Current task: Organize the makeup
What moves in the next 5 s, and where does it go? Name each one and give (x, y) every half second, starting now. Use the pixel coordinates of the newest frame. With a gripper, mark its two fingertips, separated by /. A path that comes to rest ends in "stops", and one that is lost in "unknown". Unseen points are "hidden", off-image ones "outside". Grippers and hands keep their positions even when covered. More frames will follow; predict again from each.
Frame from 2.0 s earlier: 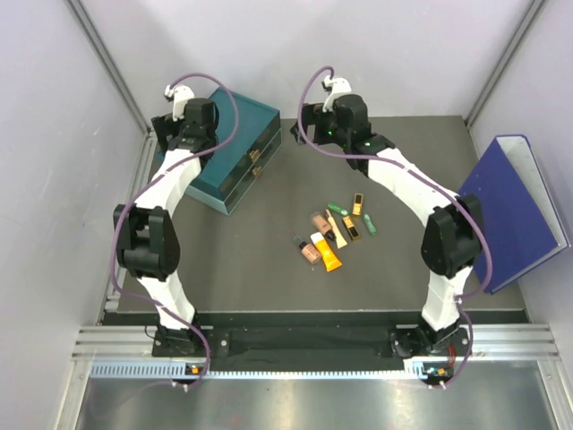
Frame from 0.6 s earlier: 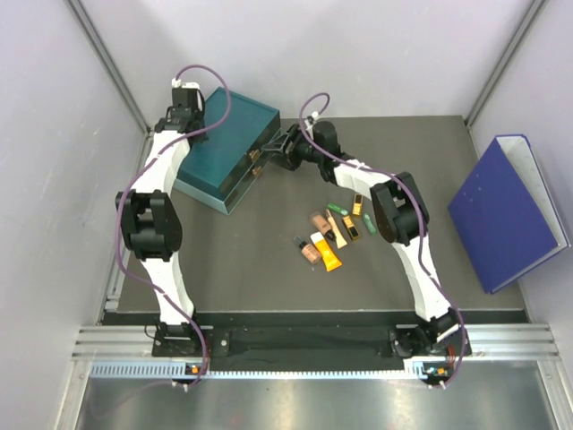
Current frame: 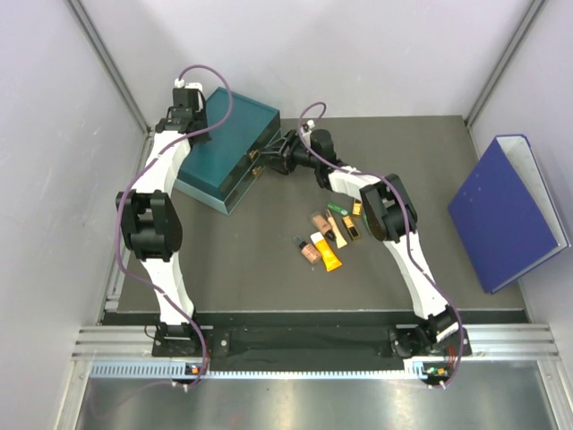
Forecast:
clear upper drawer: (235, 151) (235, 151) (235, 151) (240, 154) (254, 161) (262, 166) (268, 169) stops
foundation bottle with black cap: (323, 226) (323, 226) (323, 226) (323, 226) (323, 226) (323, 226) (323, 226) (323, 226) (323, 226) (321, 227) (315, 217)
robot's right gripper: (259, 152)/(263, 163) (253, 145)/(257, 155) (252, 153)/(255, 159) (257, 155)/(258, 158) (283, 167)/(284, 170) (289, 173)/(296, 182) (318, 192)/(333, 198) (339, 199)/(359, 197) (315, 223)/(330, 213) (319, 226)/(321, 224) (317, 219)/(321, 216)

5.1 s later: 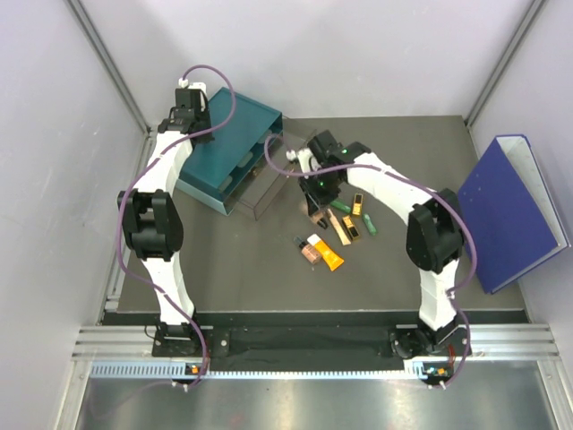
foundation bottle with black cap: (314, 214) (269, 164) (256, 173) (254, 174) (255, 188) stops
slim beige tube: (339, 228) (338, 229) (338, 229) (338, 229) (338, 229) (338, 229) (338, 229) (326, 212) (310, 188) (281, 147) (270, 141)
robot's right gripper: (313, 213)/(317, 210) (268, 161)/(272, 159) (255, 172)/(259, 171) (252, 171)/(260, 169) (254, 163)/(273, 157) (308, 211)/(329, 200) (323, 223)/(336, 216) (332, 222)/(333, 222) (301, 176)/(301, 176) (277, 139)/(277, 139) (265, 132)/(271, 134)

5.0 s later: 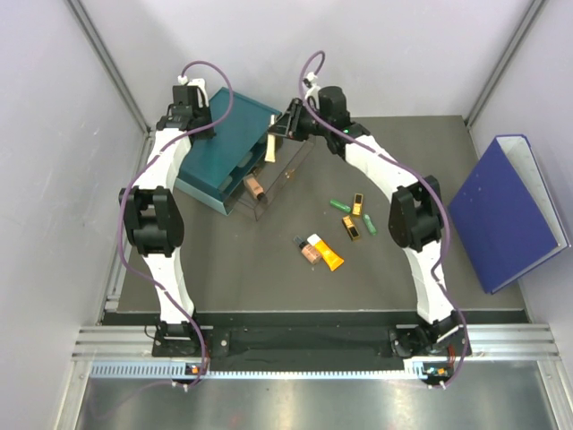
slim beige tube: (270, 140) (270, 160) (270, 161) stops
foundation bottle with clear cap: (308, 250) (308, 250) (308, 250) (308, 250) (308, 252) (308, 254) (306, 236) (280, 171) (270, 148) (263, 169) (262, 177)
robot's right gripper: (267, 132)/(271, 133) (274, 145)/(294, 144) (304, 215)/(322, 202) (305, 251)/(316, 239) (303, 257)/(311, 247) (306, 263)/(312, 255) (291, 233)/(296, 225) (272, 151)/(280, 150) (262, 151)/(269, 153) (261, 146)/(280, 150) (310, 185)/(333, 178)

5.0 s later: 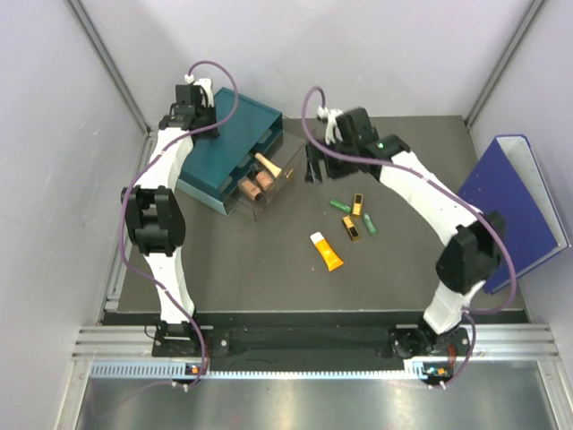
clear upper drawer: (268, 169) (268, 169) (268, 169) (268, 169) (268, 169) (268, 169) (268, 169) (268, 169) (268, 169) (267, 169) (254, 161)
foundation bottle with black cap: (251, 189) (251, 189) (251, 189) (251, 189) (251, 189) (251, 189) (251, 189) (251, 189) (251, 189) (250, 189) (239, 183)
slim beige tube: (268, 165) (268, 163) (269, 163) (269, 163) (269, 163) (269, 163) (269, 163) (270, 163) (270, 160) (270, 160) (259, 156)
orange tube with white cap: (327, 252) (327, 252) (326, 252) (316, 238) (297, 201) (260, 169) (260, 156) (266, 158) (276, 152) (275, 153) (265, 148)
robot's right gripper: (307, 180)/(331, 173) (313, 242)/(334, 231) (321, 244)/(323, 243) (320, 240)/(323, 238) (298, 196)/(301, 194) (261, 160)/(263, 160) (264, 148)/(266, 148) (267, 145)/(286, 148) (308, 144)/(309, 145) (299, 160)/(299, 160) (279, 149)/(279, 149)

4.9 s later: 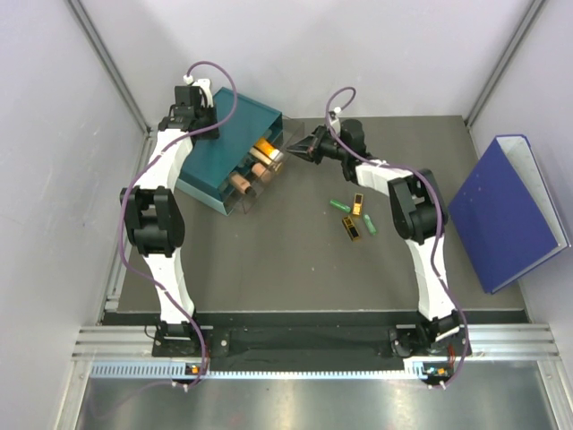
clear upper drawer: (258, 163) (245, 156) (236, 152) stops
clear lower drawer: (240, 164) (240, 164) (240, 164) (240, 164) (240, 164) (240, 164) (240, 164) (240, 164) (250, 170) (264, 178) (266, 179)
foundation bottle with black cap: (242, 185) (231, 178) (224, 175) hidden hidden hidden hidden hidden hidden hidden hidden
slim beige tube: (262, 158) (251, 152) (244, 149) hidden hidden hidden hidden hidden hidden hidden hidden
foundation bottle with clear cap: (258, 169) (246, 165) (238, 163) stops
orange tube with white cap: (268, 150) (256, 145) (249, 142) stops
robot's right gripper: (286, 150)/(286, 150) (262, 148)/(262, 148) (260, 153)/(261, 154) (267, 158)/(270, 171) (265, 164)/(269, 181) (257, 164)/(260, 178) (256, 172)/(257, 178) (257, 173)/(258, 177) (268, 177)/(270, 181) (283, 186)/(285, 189) (286, 187)/(296, 197)

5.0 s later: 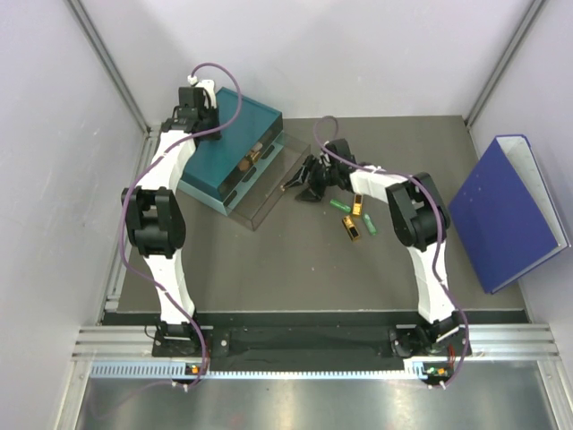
black and gold lipstick: (357, 204) (357, 204) (358, 205) (352, 199) (326, 170) (293, 145) (274, 166) (261, 180) stops
black and gold lipstick: (351, 228) (351, 228) (351, 228) (351, 228) (351, 228) (351, 228) (351, 228) (351, 228) (351, 228) (351, 228) (339, 214)
green lip balm tube: (340, 206) (340, 206) (336, 206) (318, 206) (290, 203) (282, 203) stops
robot's right gripper: (286, 187)/(296, 197) (325, 182)/(342, 184) (352, 202)/(370, 200) (356, 209)/(360, 209) (324, 171)/(328, 171) (285, 150)/(289, 151) (264, 160)/(278, 166) (305, 171)/(324, 170) (339, 227)/(358, 221) (348, 227)/(354, 225) (348, 229)/(352, 227)

